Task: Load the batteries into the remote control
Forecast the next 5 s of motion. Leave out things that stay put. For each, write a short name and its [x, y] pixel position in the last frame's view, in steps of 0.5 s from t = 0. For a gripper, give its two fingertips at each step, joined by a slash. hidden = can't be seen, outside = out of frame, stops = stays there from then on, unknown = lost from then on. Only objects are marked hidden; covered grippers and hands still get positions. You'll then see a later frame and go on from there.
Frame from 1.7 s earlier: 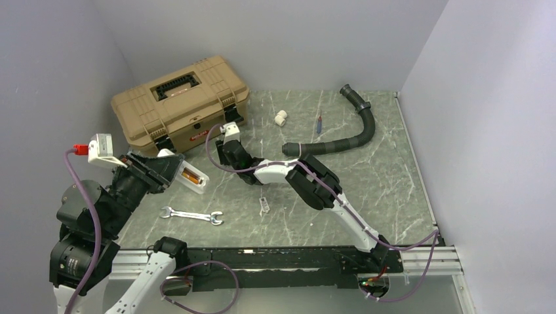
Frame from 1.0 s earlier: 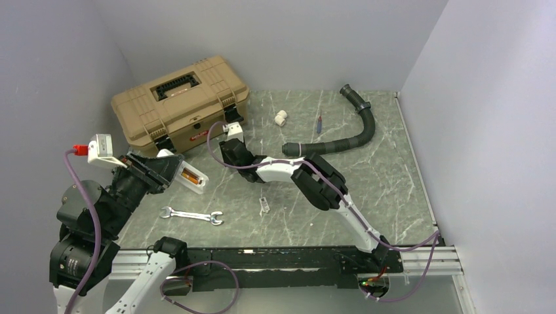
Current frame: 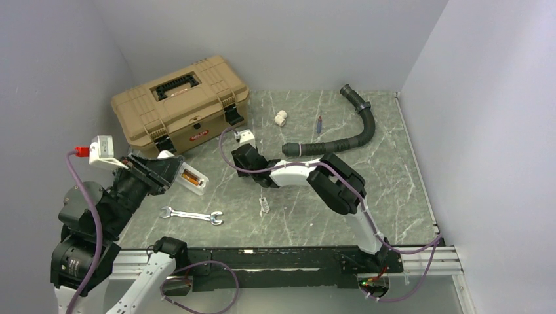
white remote control: [183, 173] [183, 173] [183, 173] [182, 173] [188, 173] [194, 172] [200, 172] [221, 175] [222, 182] [223, 187] [223, 186]
orange battery: [191, 178] [191, 178] [191, 179] [190, 180] [196, 179] [202, 179] [207, 179] [224, 185] [225, 193] [226, 199] [226, 198]
orange battery: hidden hidden hidden hidden hidden hidden [275, 206] [277, 218] [277, 205] [277, 193] [285, 193]
robot's left gripper: [177, 156]/[181, 155] [177, 156]/[181, 155] [177, 157]/[181, 155] [176, 157]/[180, 156] [167, 158]/[171, 157] [177, 162]/[182, 160] [196, 157]/[201, 156] [223, 158]/[225, 161] [228, 169]/[228, 174] stops
robot's right gripper: [239, 166]/[248, 163] [235, 169]/[247, 164] [233, 164]/[240, 161] [238, 161]/[238, 161] [257, 166]/[257, 166] [271, 181]/[271, 181] [276, 205]/[276, 204] [279, 217]/[279, 217] [278, 213]/[278, 213] [277, 188]/[277, 187] [286, 195]/[286, 194]

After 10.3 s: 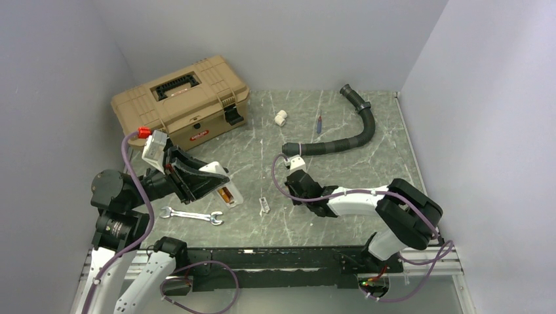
robot's right gripper: [293, 191]/[293, 191] [290, 178]/[290, 178] [290, 174]/[290, 174] [288, 178]/[289, 178] [287, 180]/[287, 180] [288, 185]/[288, 185] [291, 187]/[291, 187] [287, 167]/[290, 167] [294, 179]/[300, 181] [290, 186]/[299, 191] [291, 184]/[298, 188]

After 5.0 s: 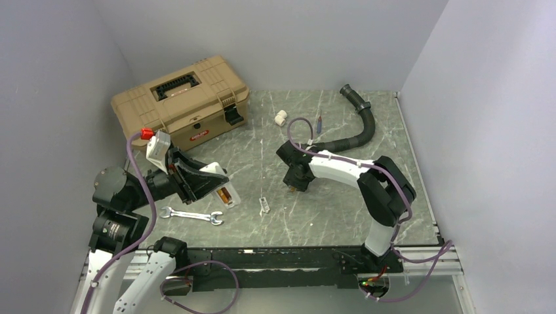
white remote control: [221, 185] [221, 184] [221, 184] [229, 183] [241, 182] [253, 180] [260, 179] stops
orange battery: [222, 196] [222, 196] [222, 195] [230, 193] [243, 190] [255, 187] [262, 185] stops
orange battery: [295, 186] [296, 187] [298, 188] [295, 182] [291, 174] [287, 165] [270, 172] [263, 179] [263, 177] [263, 178] [263, 182]
robot's left gripper: [226, 170]/[228, 174] [226, 170]/[228, 174] [226, 169]/[228, 174] [228, 163]/[230, 166] [240, 159]/[240, 161] [254, 165]/[254, 165] [259, 165]/[260, 164] stops
robot's right gripper: [290, 184]/[298, 188] [296, 185]/[301, 187] [299, 185]/[299, 185] [302, 165]/[302, 166] [306, 153]/[306, 153] [292, 155]/[292, 155] [268, 173]/[268, 173] [262, 177]/[262, 177] [262, 173]/[262, 173] [261, 175]/[262, 174] [260, 178]/[261, 178]

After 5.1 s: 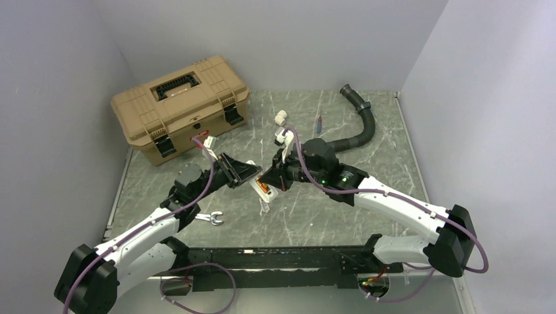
robot's right gripper: [260, 178]/[261, 177] [261, 179]/[261, 179] [262, 181]/[262, 181] [261, 182]/[262, 180] [260, 185]/[263, 180] [260, 183]/[264, 178] [265, 178]/[270, 173] [270, 181]/[275, 174] [269, 183]/[274, 176] [276, 180]/[284, 175] [294, 180]/[297, 180]

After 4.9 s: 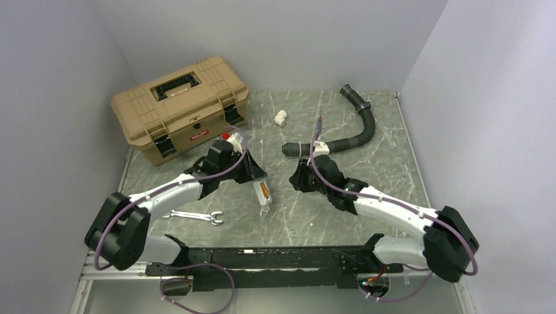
white remote control: [261, 186] [266, 181] [265, 181] [263, 182] [261, 183] [259, 183] [241, 174] [226, 171] [221, 174] stops
orange battery: [264, 191] [268, 185] [267, 186] hidden hidden hidden [233, 178] [229, 179] [225, 181] stops
orange battery: [267, 190] [270, 185] [269, 186] [270, 188] [274, 189] [279, 191] stops
robot's left gripper: [262, 175]/[265, 174] [268, 169]/[272, 168] [267, 173]/[272, 173] [269, 170]/[274, 171] [265, 171]/[269, 173] [263, 172]/[268, 174] [240, 160]/[245, 161] [218, 161]/[224, 161] stops
robot's right gripper: [291, 179]/[296, 179] [289, 189]/[289, 189] [287, 189]/[287, 189] [286, 188]/[286, 188] [286, 188]/[286, 188] [286, 189]/[286, 189] [285, 186]/[290, 187] [272, 180]/[278, 181] [279, 186]/[284, 188] stops

